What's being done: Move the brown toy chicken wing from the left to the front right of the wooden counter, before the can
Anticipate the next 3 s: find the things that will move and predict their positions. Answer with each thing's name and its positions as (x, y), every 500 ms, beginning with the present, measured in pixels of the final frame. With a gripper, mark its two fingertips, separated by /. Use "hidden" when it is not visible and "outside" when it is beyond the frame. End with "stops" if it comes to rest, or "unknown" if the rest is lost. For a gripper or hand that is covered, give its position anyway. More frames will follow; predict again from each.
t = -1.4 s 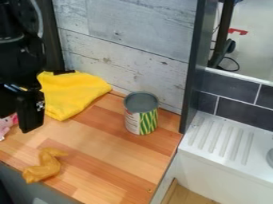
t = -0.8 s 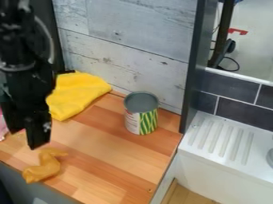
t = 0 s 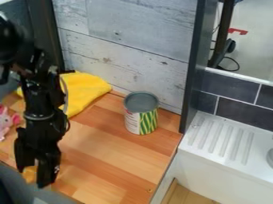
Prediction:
brown toy chicken wing: (44, 167) (58, 149) (71, 131) (89, 138) (110, 161) (119, 171) (122, 171)
black robot gripper: (23, 171)/(41, 187) (38, 155)/(54, 167) (53, 139)/(67, 148) (71, 145)/(84, 154) (92, 166)/(104, 177) (100, 173)/(114, 184) (95, 160)/(114, 174)

